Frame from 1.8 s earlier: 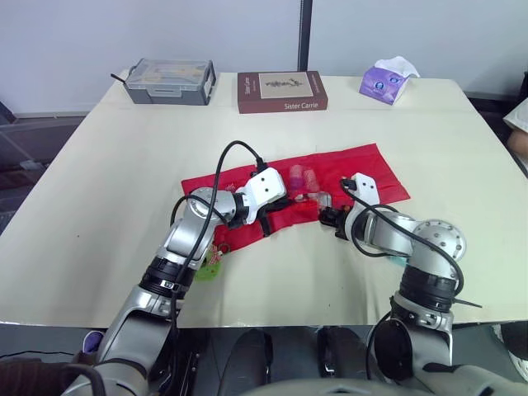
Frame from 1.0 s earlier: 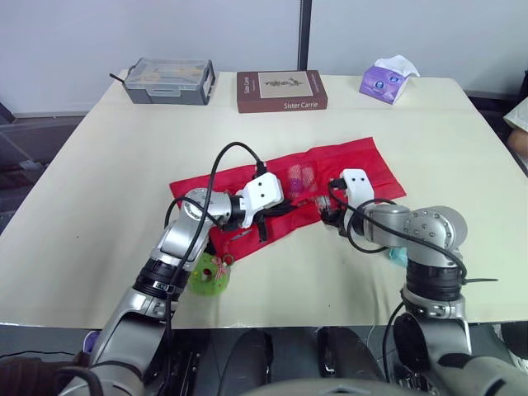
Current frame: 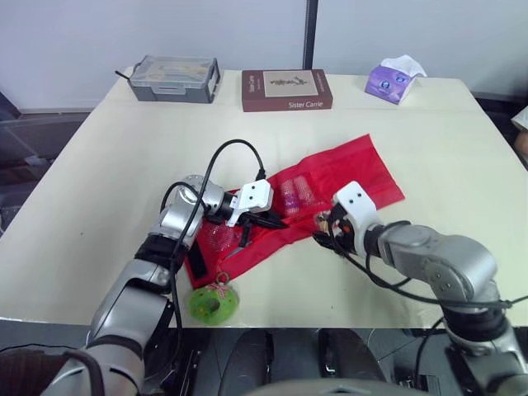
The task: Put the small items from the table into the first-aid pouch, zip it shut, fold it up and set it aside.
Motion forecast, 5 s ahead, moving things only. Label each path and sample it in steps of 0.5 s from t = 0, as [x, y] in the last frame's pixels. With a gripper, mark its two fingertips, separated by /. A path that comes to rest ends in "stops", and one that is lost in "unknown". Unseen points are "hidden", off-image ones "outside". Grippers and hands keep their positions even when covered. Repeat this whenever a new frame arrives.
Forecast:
red first-aid pouch: [288, 206] [296, 197] [301, 191] [301, 190] [302, 189] [304, 192] [302, 192] [299, 191] [300, 192] [286, 192] [277, 190]
small clear plastic packet: [324, 220] [316, 218] [311, 215] [313, 212] [316, 212] [310, 210] [306, 206] [308, 208] [309, 210] [309, 204] [295, 203]
left gripper: [288, 224]/[288, 227] [284, 211]/[284, 213] [283, 203]/[283, 205] [285, 203]/[285, 206] [286, 204]/[286, 207] [288, 206]/[288, 209] [290, 207]/[290, 210] [287, 209]/[287, 211] [289, 211]/[289, 213] [291, 214]/[290, 217] [277, 210]/[276, 213]
right gripper: [318, 228]/[313, 234] [312, 224]/[308, 230] [312, 216]/[307, 222] [318, 209]/[314, 215] [314, 215]/[309, 221] [307, 211]/[303, 216] [302, 204]/[297, 209] [317, 203]/[304, 217] [318, 205]/[312, 214] [310, 190]/[305, 195] [338, 194]/[322, 217]

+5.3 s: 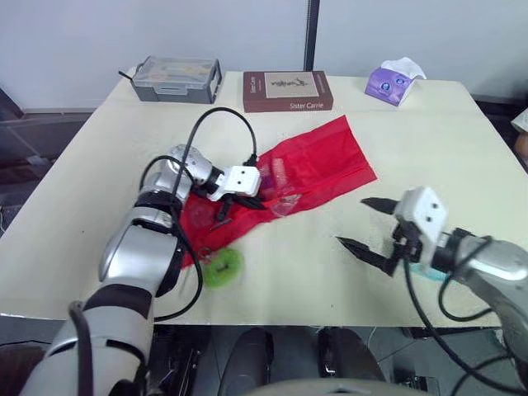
red first-aid pouch: [273, 188] [269, 188] [270, 194] [272, 200] [265, 205] [258, 207] [259, 208] [259, 208] [259, 200] [268, 187] [280, 177]
small clear plastic packet: [285, 204] [282, 200] [276, 208] [270, 215] [255, 221] [243, 223] [245, 223] [246, 222] [252, 212] [265, 198] [277, 187]
left gripper: [266, 206]/[266, 209] [262, 166]/[272, 191] [277, 185]/[282, 201] [291, 204]/[292, 211] [275, 195]/[275, 207] [252, 188]/[252, 204] [252, 206]/[252, 215] [254, 203]/[253, 222] [257, 200]/[255, 210] [269, 186]/[267, 196] [280, 169]/[277, 189]
right gripper: [361, 200]/[336, 237] [401, 191]/[375, 229] [409, 192]/[383, 230] [417, 193]/[390, 231] [417, 202]/[391, 242] [408, 211]/[385, 254] [397, 214]/[376, 259] [393, 219]/[371, 264] [388, 222]/[366, 266] [382, 221]/[359, 266] [378, 221]/[355, 265]

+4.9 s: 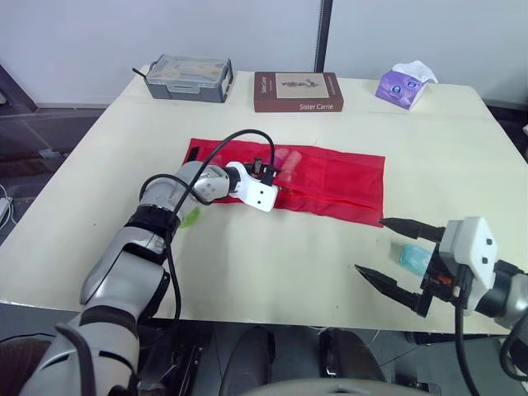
red first-aid pouch: [280, 177] [278, 177] [278, 177] [278, 177] [278, 176] [277, 175] [280, 183] [286, 188] [299, 190] [311, 190] [309, 190]
small clear plastic packet: [277, 187] [277, 187] [276, 188] hidden hidden hidden [271, 200] hidden hidden [304, 207] hidden
light blue wipes pack: [429, 265] [429, 265] [429, 265] [429, 265] [429, 265] [429, 265] [429, 265] [430, 265] [414, 255] [391, 239] [379, 220]
left gripper: [281, 171]/[278, 189] [276, 161]/[272, 191] [297, 163]/[300, 192] [329, 172]/[331, 194] [337, 180]/[338, 193] [337, 183]/[337, 187] [338, 194]/[338, 197] [345, 198]/[345, 202] [362, 197]/[362, 200] [375, 199]/[375, 203] [374, 207]/[373, 210]
right gripper: [379, 220]/[355, 265] [377, 223]/[355, 266] [392, 220]/[367, 263] [403, 222]/[375, 264] [432, 216]/[400, 257] [475, 201]/[438, 244] [462, 230]/[433, 270] [448, 251]/[427, 281] [430, 249]/[413, 268] [405, 238]/[391, 250] [383, 220]/[376, 229]

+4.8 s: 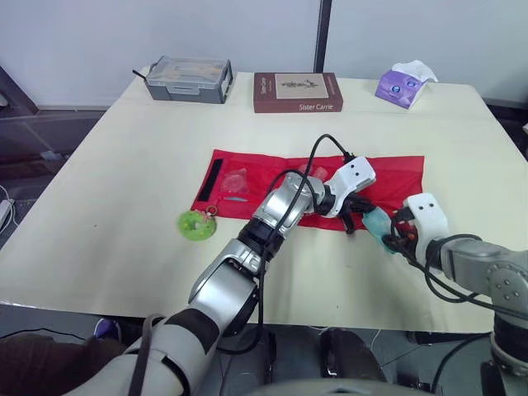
red first-aid pouch: [311, 189] [305, 191] [299, 193] [299, 194] [299, 194] [298, 197] [301, 200] [310, 198] [369, 204] [368, 207] [370, 209]
small clear plastic packet: hidden [301, 212] [298, 211] [298, 211] [300, 212] [296, 216] [299, 216] [306, 217] [365, 226] [369, 227] [373, 228]
light blue wipes pack: [382, 229] [374, 206] [374, 207] [374, 195] [379, 192] [377, 195] [381, 196] [384, 194] [434, 196] [437, 200] [441, 203]
left gripper: [375, 206]/[375, 210] [371, 207]/[370, 210] [367, 203]/[366, 206] [369, 202]/[368, 205] [372, 202]/[371, 205] [348, 177]/[356, 205] [275, 196]/[275, 233] [265, 204]/[267, 244] [264, 208]/[267, 242] [259, 213]/[260, 226] [266, 206]/[266, 209]
right gripper: [391, 229]/[382, 238] [371, 207]/[367, 214] [383, 221]/[372, 227] [379, 205]/[374, 212] [388, 204]/[373, 215] [430, 224]/[398, 229] [403, 221]/[400, 225] [409, 219]/[407, 223] [472, 215]/[468, 225] [424, 201]/[410, 239] [391, 199]/[371, 251]

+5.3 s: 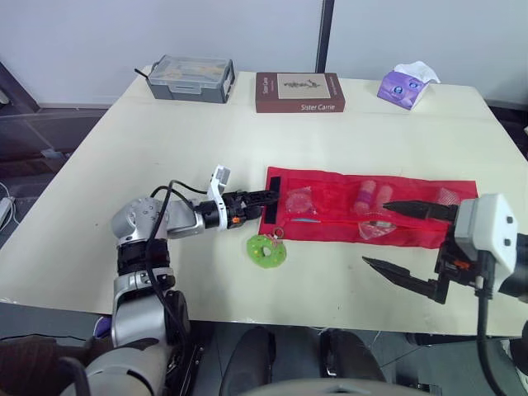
red first-aid pouch: [373, 210] [373, 207] [378, 207] [380, 207] [364, 210] [351, 211] [340, 211] [342, 212] [339, 212] [338, 211] [333, 207]
small clear plastic packet: [376, 229] [374, 229] [378, 227] [380, 224] [375, 220] [364, 217] [347, 217] [349, 218] [347, 218] [345, 218] [341, 214]
light blue wipes pack: [446, 205] [443, 203] [447, 203] [449, 205] [444, 213] [433, 217] [412, 212] [413, 215] [411, 214] [409, 213] [403, 206]
left gripper: [279, 193]/[279, 197] [276, 200]/[276, 205] [282, 195]/[282, 200] [284, 192]/[284, 197] [264, 198]/[264, 202] [246, 200]/[246, 204] [233, 197]/[233, 201] [210, 154]/[232, 163] [266, 199]/[269, 240] [273, 208]/[273, 252] [280, 206]/[284, 250]
right gripper: [382, 205]/[361, 257] [352, 219]/[334, 263] [314, 232]/[302, 254] [304, 243]/[298, 248] [407, 244]/[403, 249] [476, 245]/[472, 249] [491, 243]/[488, 247] [497, 191]/[455, 204] [443, 254]/[423, 262] [426, 251]/[422, 253] [423, 224]/[418, 227]

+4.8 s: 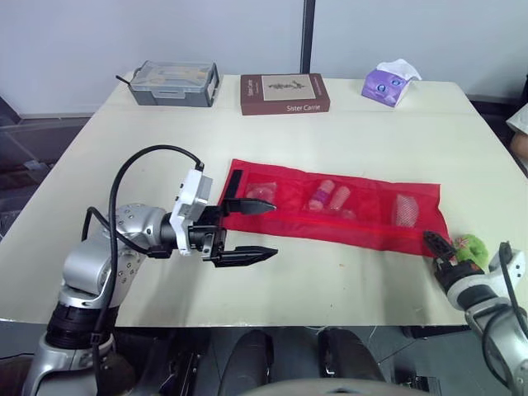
red first-aid pouch: [334, 209] [336, 205] [356, 202] [346, 203] [314, 205] [314, 205] [318, 205] [323, 203] [325, 200] [317, 194] [280, 183]
small clear plastic packet: [342, 216] [345, 212] [365, 210] [372, 212] hidden hidden hidden hidden hidden hidden hidden
light blue wipes pack: [405, 210] [405, 198] [418, 184] [413, 186] hidden hidden hidden hidden hidden hidden hidden
left gripper: [276, 207]/[278, 251] [286, 200]/[292, 244] [288, 183]/[298, 222] [278, 187]/[287, 225] [263, 193]/[270, 231] [255, 223]/[264, 250] [261, 244]/[265, 250] [267, 214]/[269, 218] [264, 192]/[264, 202] [258, 190]/[261, 193] [224, 175]/[227, 178]
right gripper: [427, 231]/[423, 233] [424, 214]/[420, 217] [447, 199]/[443, 204] [416, 202]/[412, 207] [354, 224]/[350, 230] [355, 217]/[341, 250] [391, 201]/[377, 253] [405, 199]/[394, 254] [405, 191]/[389, 244] [401, 180]/[383, 221] [380, 196]/[376, 202]

